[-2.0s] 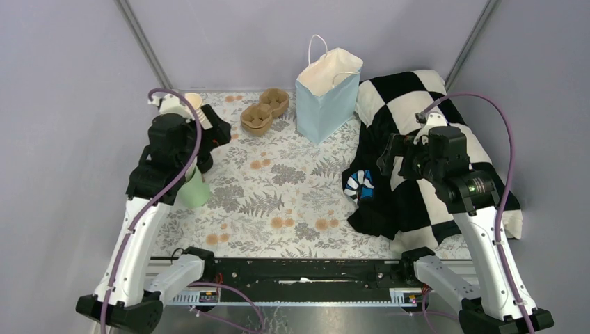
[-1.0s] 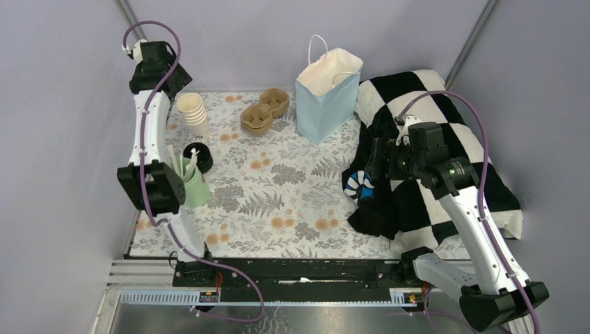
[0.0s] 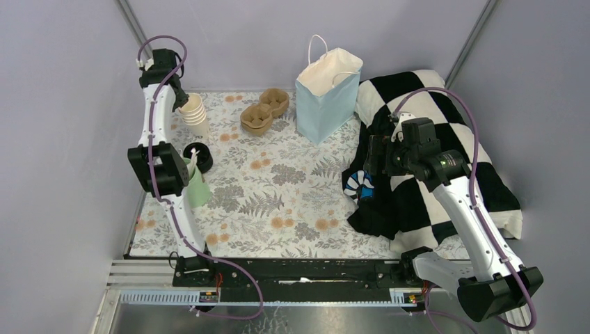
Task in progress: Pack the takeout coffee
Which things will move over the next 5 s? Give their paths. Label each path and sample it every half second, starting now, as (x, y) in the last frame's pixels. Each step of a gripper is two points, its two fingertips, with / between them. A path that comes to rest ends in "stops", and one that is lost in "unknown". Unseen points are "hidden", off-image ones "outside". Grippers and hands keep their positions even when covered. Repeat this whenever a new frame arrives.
white paper cup: (192, 108) (192, 108) (192, 105) (185, 90) (218, 109) (304, 182) (335, 210) stops
robot's left gripper: (173, 110)/(179, 106) (177, 109)/(180, 107) (177, 106)/(177, 106) (170, 91)/(170, 91) (201, 91)/(201, 91) (303, 193)/(303, 193) (322, 199)/(322, 199) (271, 163)/(298, 164) (206, 139)/(222, 135) (196, 144)/(208, 140) (199, 146)/(205, 143)
robot's right gripper: (364, 167)/(392, 166) (365, 168)/(392, 167) (365, 168)/(392, 167) (365, 168)/(392, 167) (361, 169)/(388, 168) (366, 174)/(394, 173) (369, 178)/(397, 178) (370, 179)/(397, 179) (364, 184)/(391, 182) (359, 185)/(386, 181) (358, 185)/(385, 180)

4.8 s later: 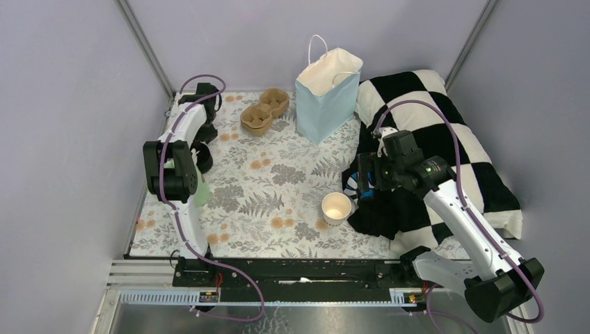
black cup lid: (197, 155) (197, 155) (197, 154) (196, 152) (195, 145) (245, 116) (301, 118) (329, 134) stops
robot's left gripper: (197, 146)/(205, 143) (199, 145)/(206, 142) (200, 147)/(206, 144) (202, 146)/(204, 145) (201, 140)/(202, 139) (237, 93)/(238, 92) (316, 119)/(316, 118) (328, 124)/(328, 123) (329, 127)/(328, 127) stops
robot's right gripper: (359, 185)/(386, 180) (358, 185)/(385, 180) (358, 185)/(385, 180) (358, 184)/(385, 180) (358, 184)/(385, 180) (354, 175)/(380, 171) (324, 143)/(339, 144) (326, 140)/(338, 143) (331, 141)/(340, 145) (332, 137)/(339, 143) (331, 135)/(337, 141)

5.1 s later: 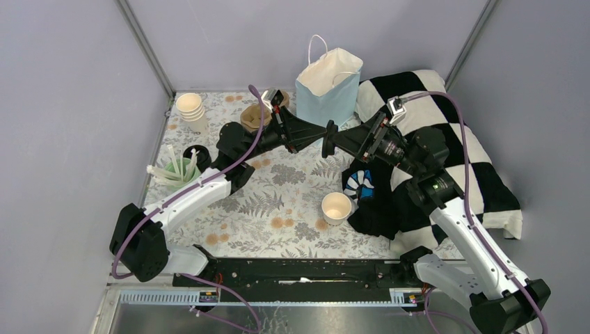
black cup lid: (329, 138) (328, 138) (331, 147) (339, 184) (338, 205) stops
robot's left gripper: (327, 128)/(327, 128) (327, 128)/(327, 128) (328, 135)/(326, 128) (275, 159)/(289, 144) (276, 184)/(292, 170) (276, 184)/(293, 172) (276, 185)/(293, 173) (276, 185)/(293, 173) (275, 185)/(293, 173) (291, 192)/(306, 183) (310, 206)/(318, 202)
robot's right gripper: (330, 135)/(335, 141) (330, 134)/(334, 140) (330, 139)/(336, 145) (332, 182)/(352, 182) (328, 206)/(349, 196) (326, 205)/(347, 195) (326, 207)/(347, 197) (326, 208)/(347, 198) (326, 210)/(348, 198) (339, 196)/(365, 192) (356, 204)/(366, 207)

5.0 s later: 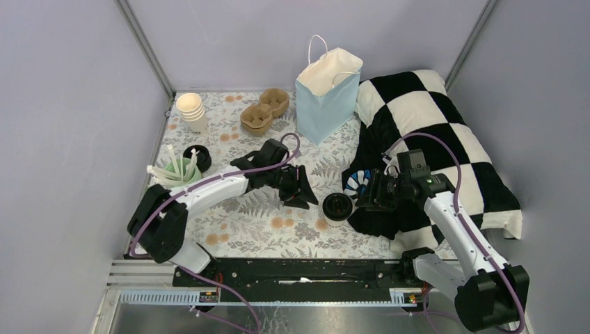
robot's right gripper: (356, 204)/(365, 207) (350, 203)/(359, 206) (349, 203)/(357, 207) (353, 202)/(362, 206) (354, 202)/(361, 205) (354, 205)/(355, 206) (354, 207)/(355, 208) (349, 207)/(351, 208) (347, 201)/(353, 204) (351, 191)/(363, 195) (338, 196)/(353, 202)

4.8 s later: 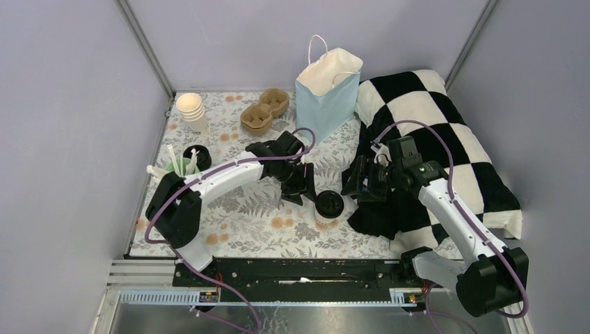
robot's left gripper: (304, 204)/(317, 201) (298, 199)/(314, 196) (305, 198)/(320, 195) (307, 203)/(319, 200) (308, 204)/(319, 201) (307, 199)/(323, 195) (314, 200)/(331, 194) (286, 159)/(308, 152) (211, 127)/(227, 121) (188, 122)/(203, 114) (163, 104)/(171, 96)
robot's right gripper: (341, 193)/(357, 198) (333, 205)/(347, 214) (327, 208)/(340, 217) (325, 211)/(335, 219) (325, 210)/(335, 220) (331, 201)/(349, 208) (335, 188)/(354, 193) (339, 187)/(360, 189) (336, 187)/(357, 187) (335, 191)/(357, 190) (335, 192)/(357, 190)

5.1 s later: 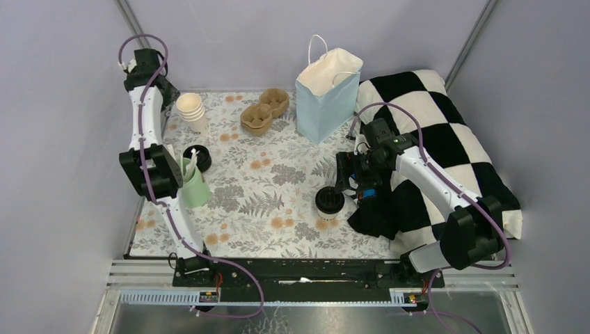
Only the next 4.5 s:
robot's left gripper: (166, 107)/(174, 99) (174, 111)/(181, 105) (178, 116)/(184, 110) (179, 110)/(180, 108) (179, 108)/(179, 107) (178, 109)/(181, 106) (180, 109)/(181, 108) (181, 108)/(181, 108) (180, 106)/(180, 106) (180, 111)/(180, 111)

